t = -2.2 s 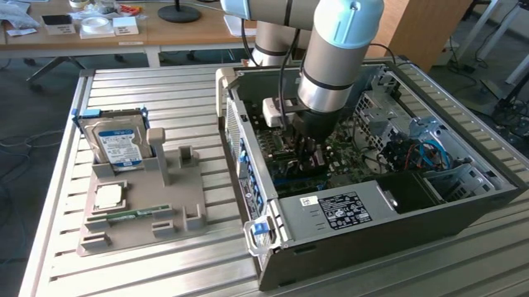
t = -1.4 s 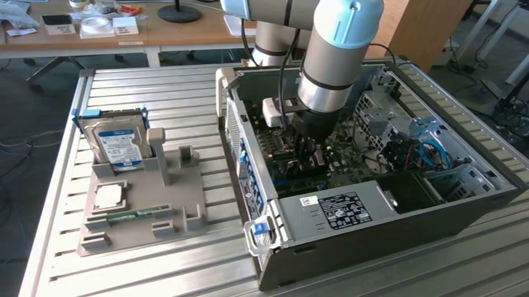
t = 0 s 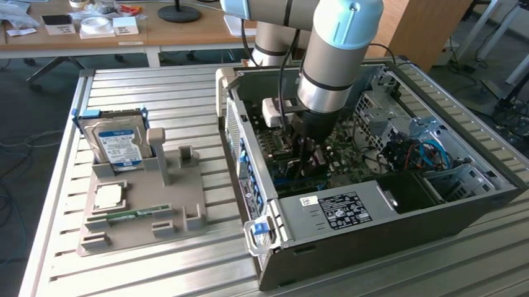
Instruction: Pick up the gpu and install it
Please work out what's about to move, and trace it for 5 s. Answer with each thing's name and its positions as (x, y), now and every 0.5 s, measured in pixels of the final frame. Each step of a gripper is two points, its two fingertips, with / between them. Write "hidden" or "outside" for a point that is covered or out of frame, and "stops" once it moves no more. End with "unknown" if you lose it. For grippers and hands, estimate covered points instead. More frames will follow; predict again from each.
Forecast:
gripper: (299, 177)/(297, 160) (300, 176)/(297, 159) (300, 175)/(297, 157) (301, 174)/(297, 156) (301, 172)/(298, 154) (303, 169)/(299, 151) (304, 166)/(300, 148) (305, 163)/(301, 145) (307, 160)/(302, 142) (307, 157)/(302, 139) (309, 154)/(304, 135)

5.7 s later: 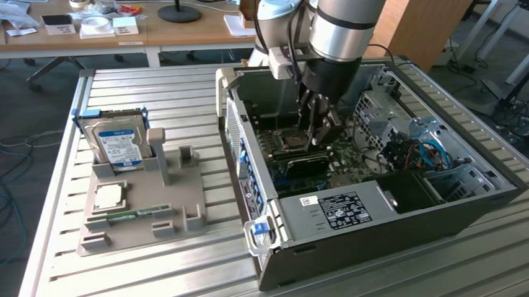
gripper: (310, 148)/(305, 131) (311, 145)/(306, 128) (312, 142)/(306, 125) (313, 140)/(308, 123) (313, 140)/(308, 123) (313, 140)/(308, 122) (313, 139)/(308, 122) (311, 137)/(308, 125) (309, 133)/(308, 128) stops

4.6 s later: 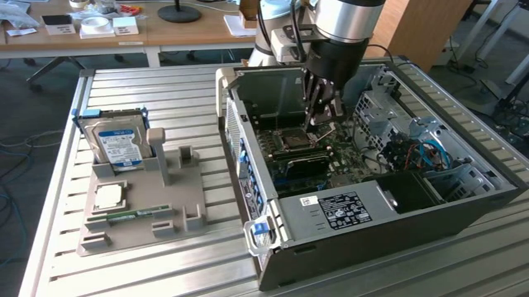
gripper: (309, 132)/(308, 130) (308, 133)/(307, 131) (307, 134)/(306, 132) (306, 136)/(305, 133) (305, 137)/(304, 134) (304, 139)/(303, 137) (303, 143)/(303, 140) (303, 145)/(302, 143) stops

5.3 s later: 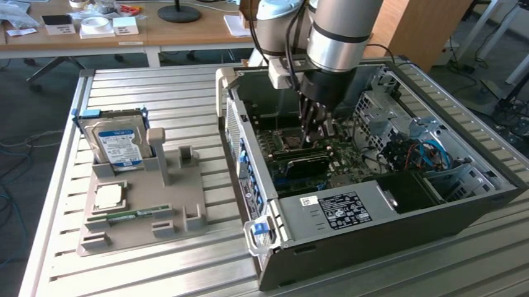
gripper: (304, 148)/(303, 145) (304, 149)/(303, 146) (304, 151)/(303, 148) (304, 152)/(303, 150) (304, 154)/(303, 151) (303, 155)/(303, 152) (303, 156)/(302, 153) stops

